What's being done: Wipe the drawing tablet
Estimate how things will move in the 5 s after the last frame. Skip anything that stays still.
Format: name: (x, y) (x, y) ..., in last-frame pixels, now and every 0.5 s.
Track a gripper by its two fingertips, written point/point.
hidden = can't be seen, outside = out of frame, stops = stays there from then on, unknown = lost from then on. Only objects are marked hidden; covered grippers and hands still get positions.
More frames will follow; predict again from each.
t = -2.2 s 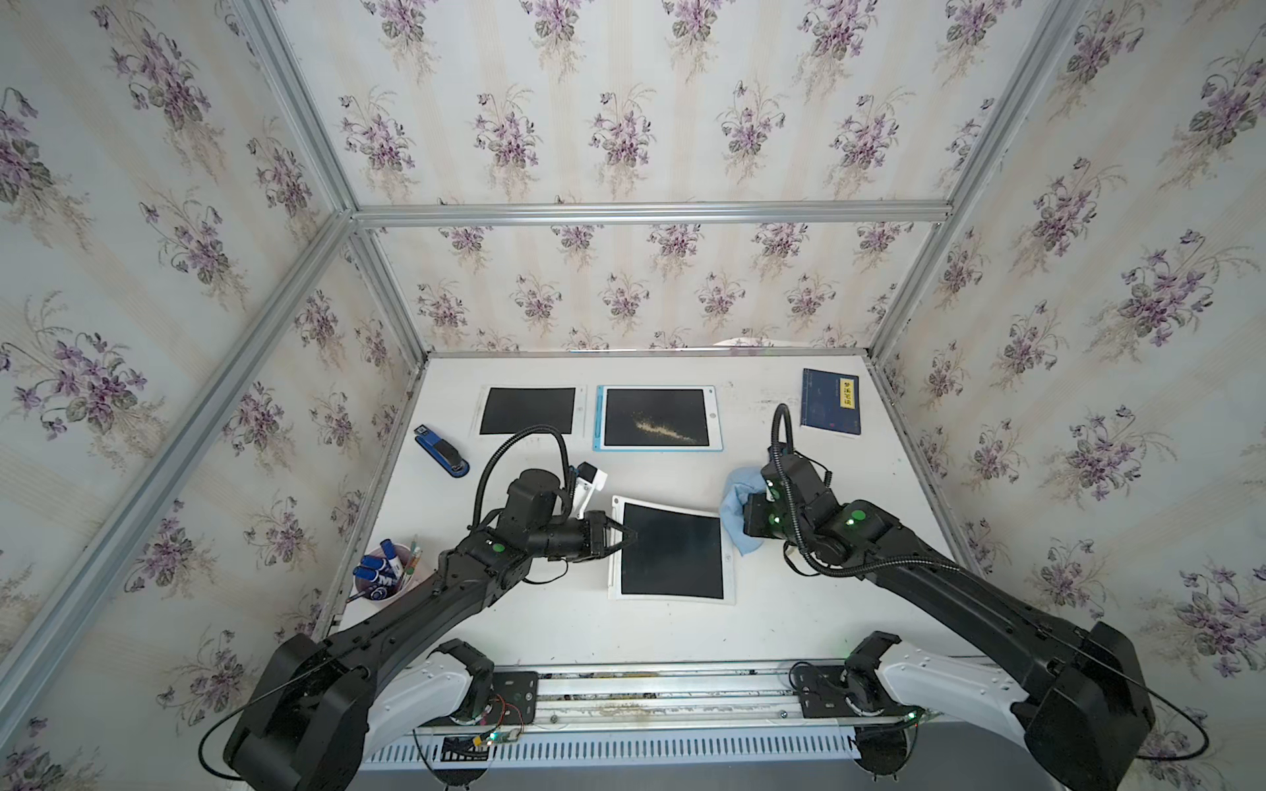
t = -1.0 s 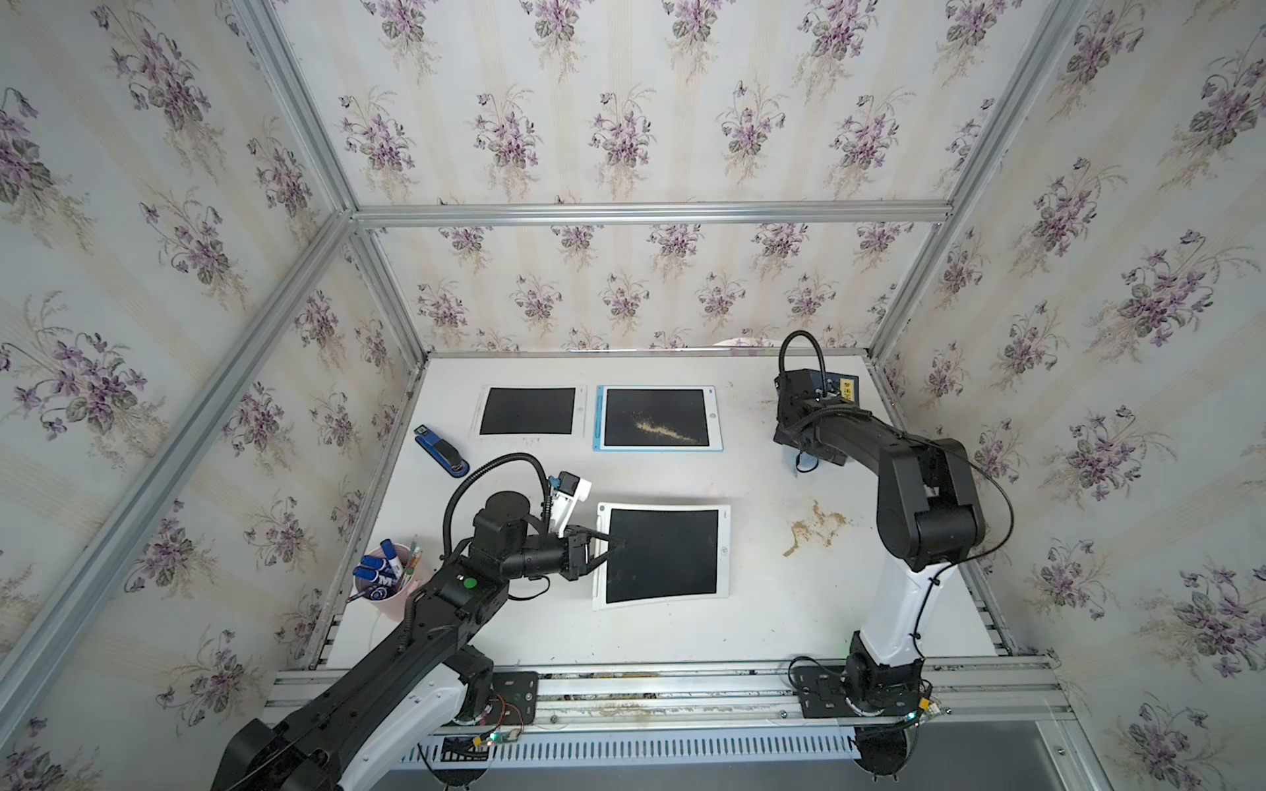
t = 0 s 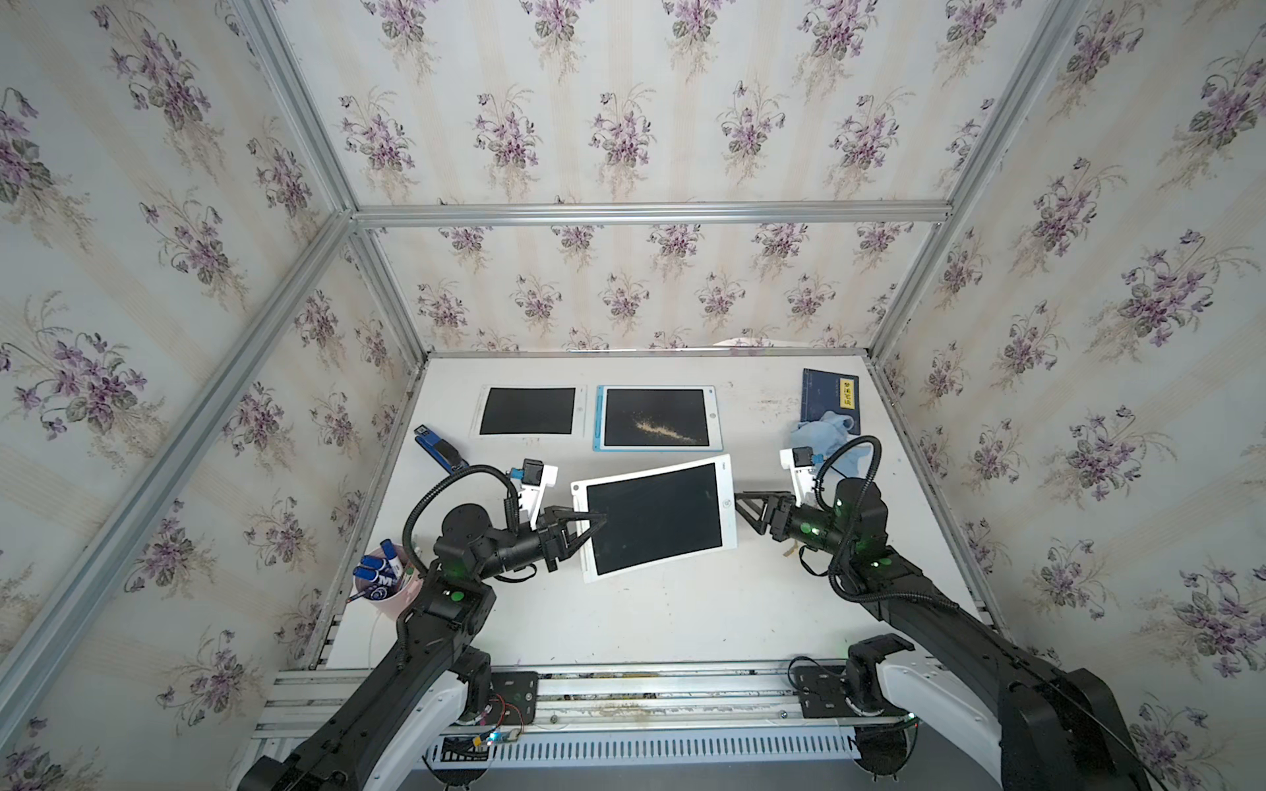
white drawing tablet: (655, 516) (654, 513) (653, 509) (653, 506) (653, 506) (651, 506) (673, 465) (673, 453) (629, 488) (558, 481) (538, 463)
robot's left gripper: (604, 515)/(605, 517) (595, 509)/(596, 510) (598, 508)/(599, 509) (599, 508)/(599, 509) (599, 509)/(599, 510) (598, 508)/(598, 509) (587, 500)/(599, 517) (549, 499)/(581, 501) (529, 501)/(566, 501) stops
robot's right gripper: (729, 497)/(742, 495) (751, 486)/(759, 481) (743, 496)/(743, 491) (732, 489)/(732, 484) (727, 490)/(726, 487) (726, 487)/(726, 487) (733, 474)/(733, 474) (737, 456)/(738, 457) (683, 467)/(684, 469) (615, 471)/(615, 472) (590, 457)/(591, 458)

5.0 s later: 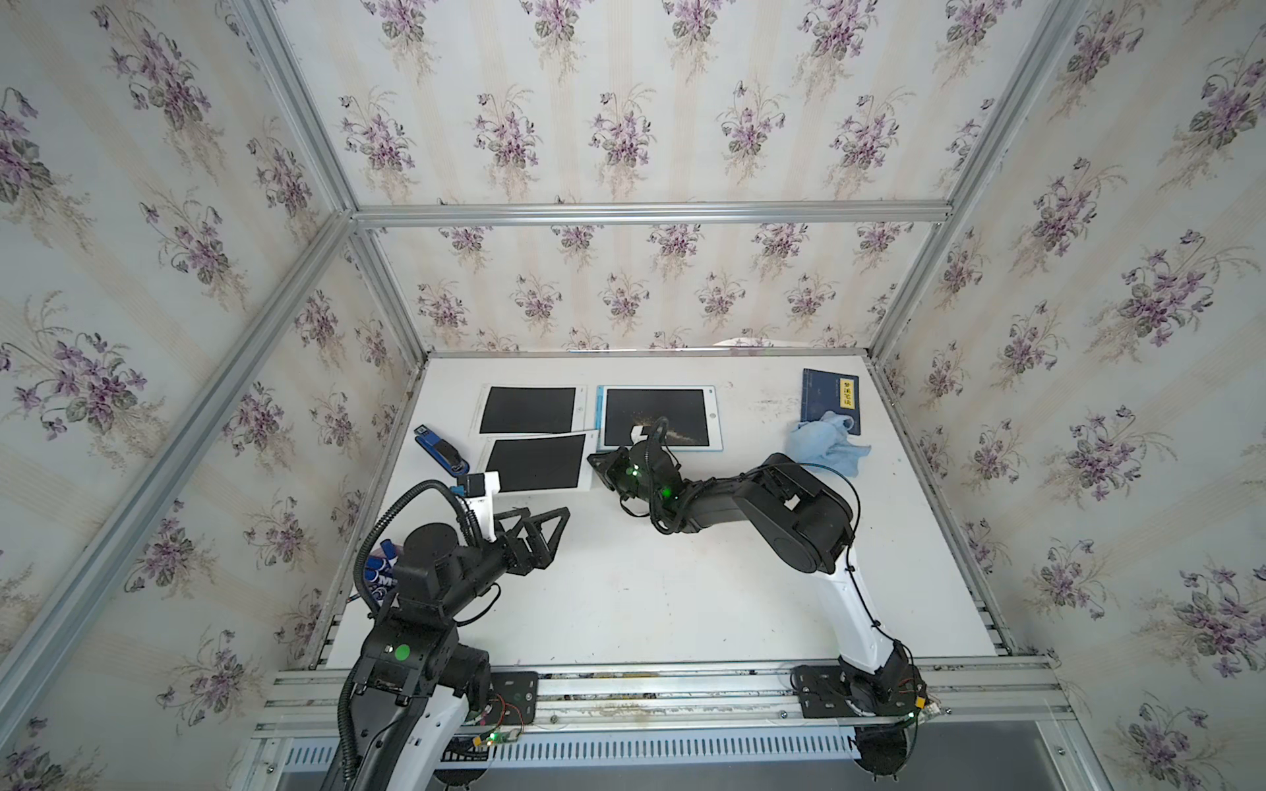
blue-edged drawing tablet: (657, 417) (657, 417) (657, 417) (657, 417) (657, 417) (657, 417) (657, 417) (665, 417) (675, 436) (677, 460) (675, 486)
robot's left gripper: (530, 509)/(567, 510) (528, 510)/(565, 511) (529, 511)/(566, 511) (555, 504)/(590, 493) (592, 437)/(629, 425) (594, 419)/(629, 405) (590, 417)/(626, 405) (604, 415)/(640, 405) (615, 431)/(652, 423) (617, 453)/(655, 447) (608, 481)/(648, 476)
robot's right gripper: (590, 457)/(591, 458) (589, 481)/(591, 483) (580, 474)/(597, 491) (687, 441)/(712, 459) (720, 402)/(744, 417) (712, 395)/(736, 410) (707, 394)/(729, 409) (702, 394)/(724, 408) (716, 411)/(738, 425) (720, 438)/(744, 452) (713, 465)/(739, 477)

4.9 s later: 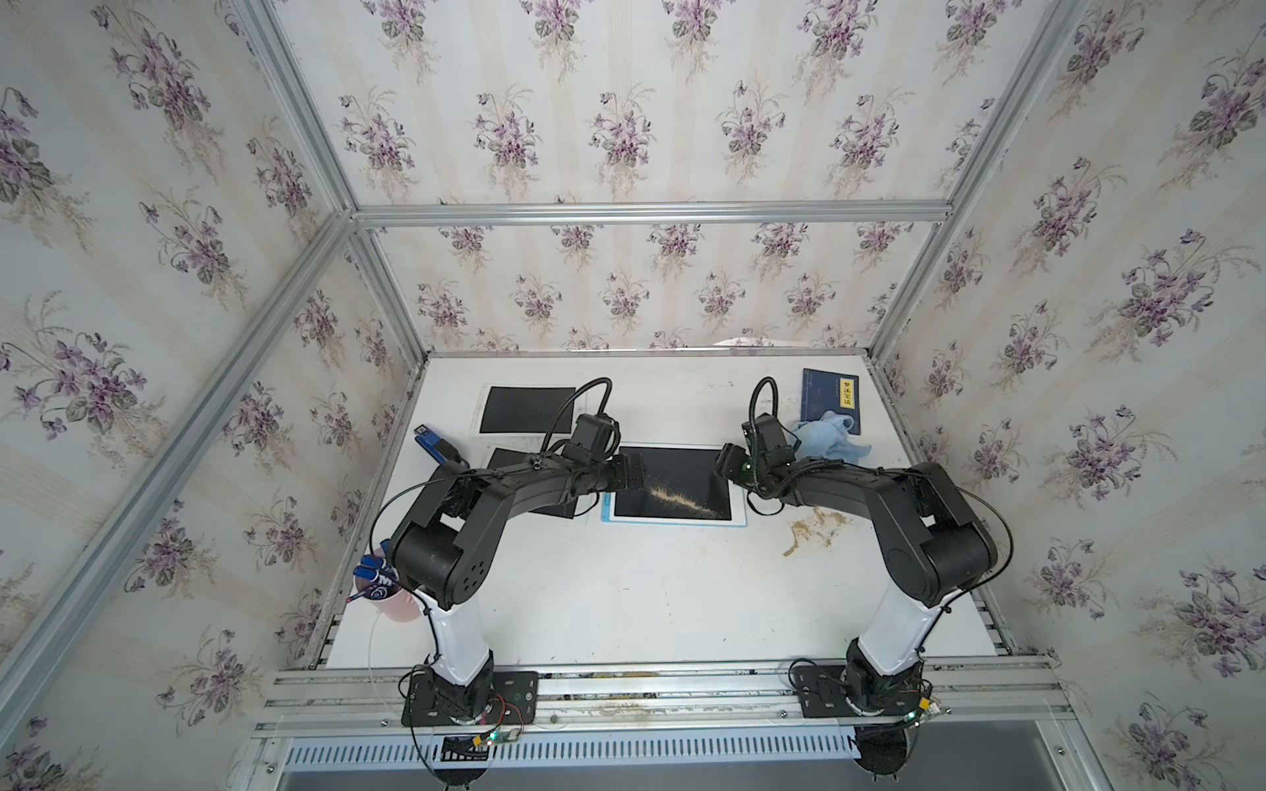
blue-edged drawing tablet: (672, 484) (684, 490) (684, 490) (684, 490) (684, 490) (684, 490) (684, 490) (692, 493) (703, 497) stops
light blue cloth: (827, 445) (827, 445) (827, 447) (827, 448) (786, 447) (717, 445) (649, 442) (635, 445) (659, 452) (671, 462) (672, 470)
robot's left gripper: (609, 480)/(648, 474) (607, 490)/(647, 487) (599, 478)/(641, 478) (596, 480)/(638, 480) (592, 483)/(627, 491) (610, 490)/(628, 494) (582, 487)/(590, 487) (578, 484)/(579, 484) (586, 485)/(587, 485) (620, 481)/(626, 481) (639, 491)/(645, 492)
robot's right gripper: (712, 462)/(738, 474) (753, 422)/(785, 440) (806, 432)/(840, 453) (812, 450)/(834, 465) (794, 432)/(797, 434) (681, 458)/(683, 459) (640, 450)/(642, 451) (628, 461)/(631, 461) (668, 468)/(671, 467) (675, 455)/(678, 455) (669, 474)/(671, 474)

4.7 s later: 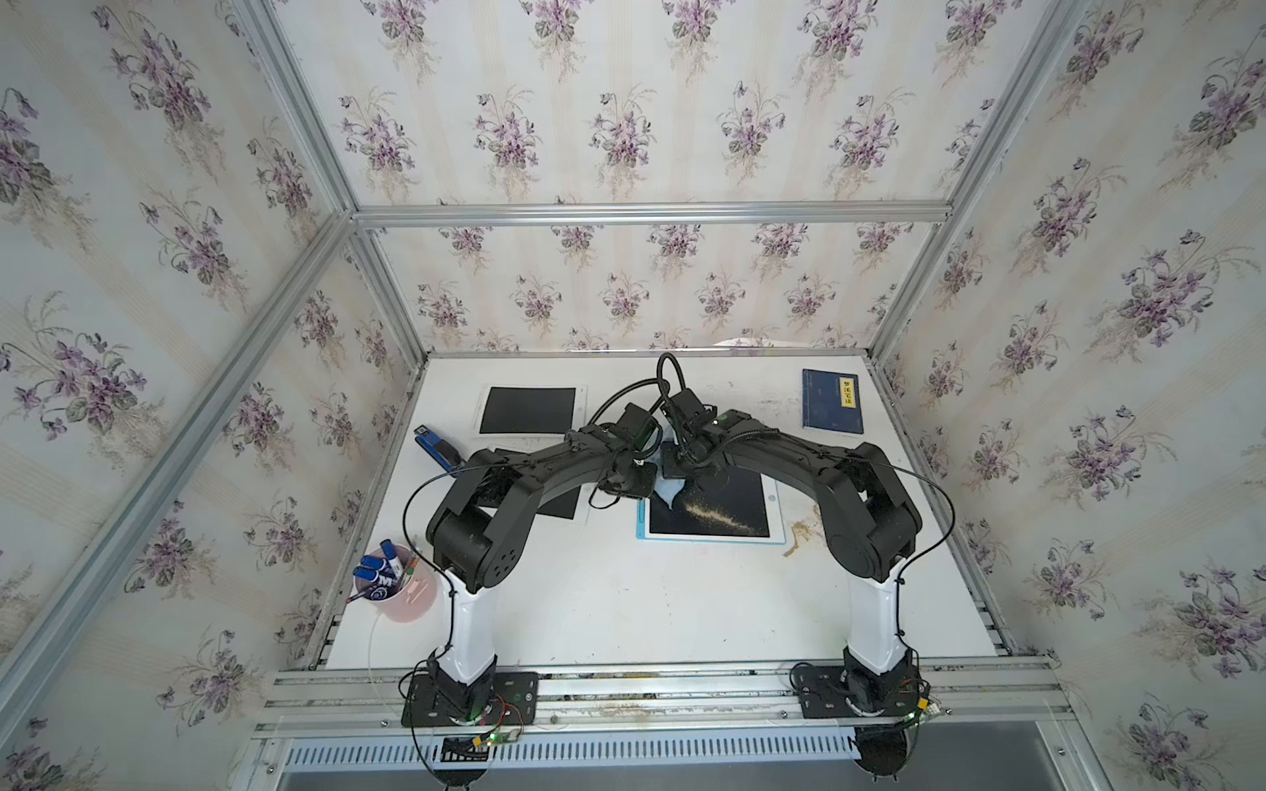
light blue cloth: (672, 467) (672, 473) (678, 481) (716, 485) (789, 496) (740, 483) (667, 514) (671, 516) (720, 514) (793, 500) (736, 490)
robot's right gripper: (672, 467)/(675, 467) (669, 475)/(672, 475) (679, 486)/(682, 486) (715, 498)/(718, 498) (800, 502)/(803, 503) (746, 482)/(749, 482) (669, 520)/(672, 520) (672, 524)/(674, 524) (723, 531)/(725, 532) (790, 507)/(792, 509) (738, 499)/(740, 501)

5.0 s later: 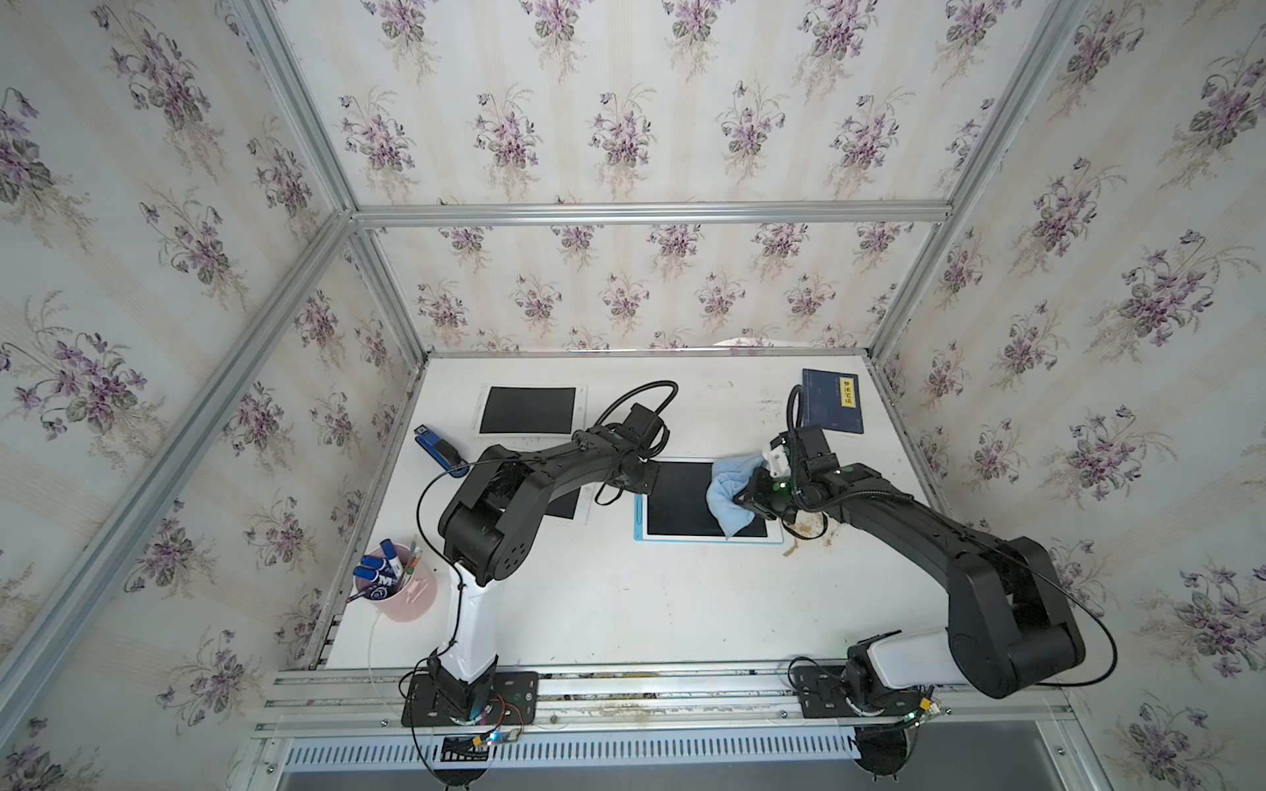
light blue cloth: (736, 490) (795, 500) (746, 486) (712, 524) (777, 503) (789, 475) (754, 431) (728, 447) (725, 449) stops
robot's left gripper: (634, 482)/(639, 483) (634, 481)/(639, 483) (630, 484)/(636, 485) (630, 485)/(635, 487) (629, 485)/(635, 487) (615, 485)/(636, 491) (644, 463)/(671, 451) (725, 470)/(738, 449) (718, 462)/(729, 440) (714, 468)/(724, 447) (725, 477)/(737, 456)
robot's right gripper: (738, 499)/(740, 501) (792, 511)/(794, 514) (745, 490)/(747, 492) (714, 529)/(714, 532) (784, 516)/(786, 519) (785, 480)/(786, 482) (754, 443)/(753, 444) (731, 458)/(729, 459) (724, 469)/(723, 470) (722, 464)/(722, 465) (723, 458)/(722, 471)

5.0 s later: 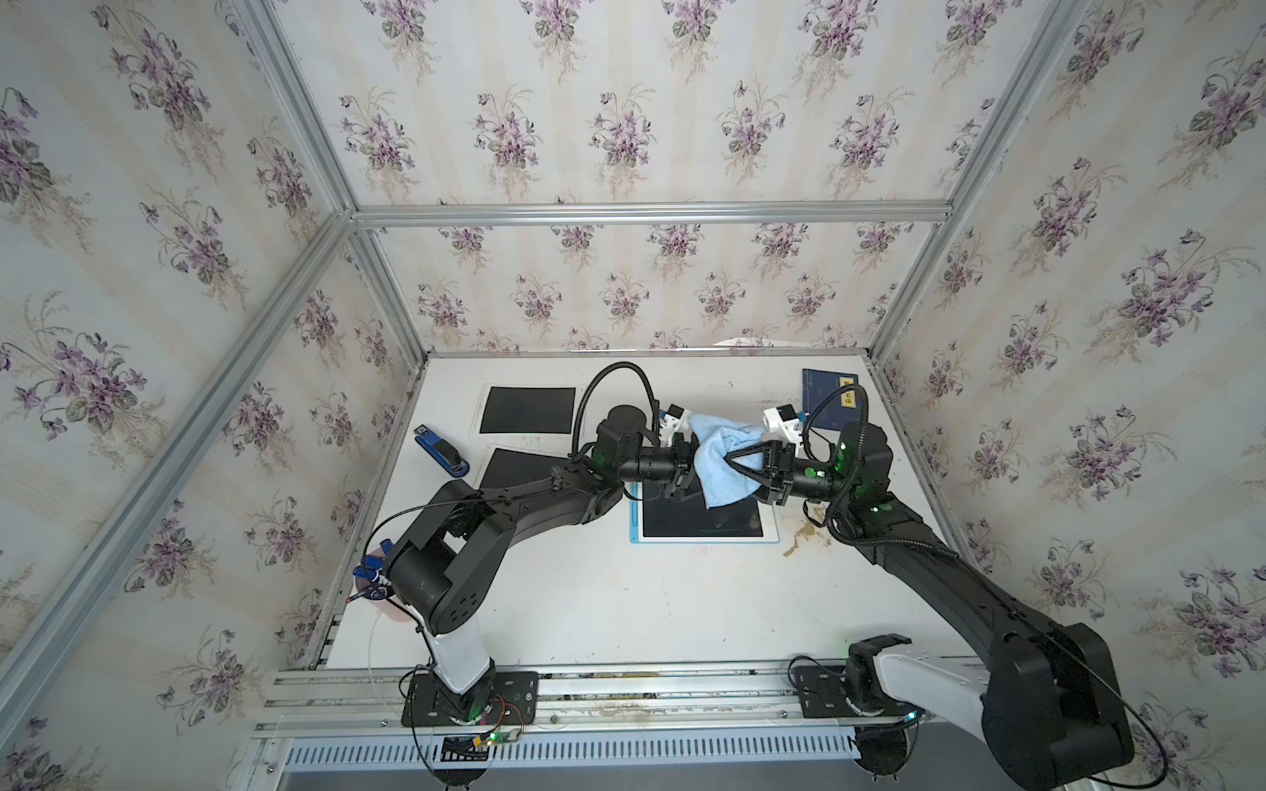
light blue cloth: (724, 457) (728, 463) (740, 458) (758, 448) (697, 489) (691, 503) (731, 509) (784, 488) (780, 499) (761, 520) (785, 532)
robot's left gripper: (725, 477)/(737, 456) (730, 484)/(743, 464) (723, 483)/(737, 466) (663, 495)/(680, 471) (615, 498)/(652, 501) (602, 504)/(638, 520) stops
robot's right gripper: (723, 458)/(722, 471) (720, 457)/(720, 461) (734, 456)/(734, 460) (763, 441)/(764, 443) (693, 488)/(695, 490) (686, 509)/(689, 511) (729, 518)/(733, 519) (804, 482)/(809, 483) (746, 511)/(750, 512) (777, 491)/(782, 492) (793, 534)/(798, 535)

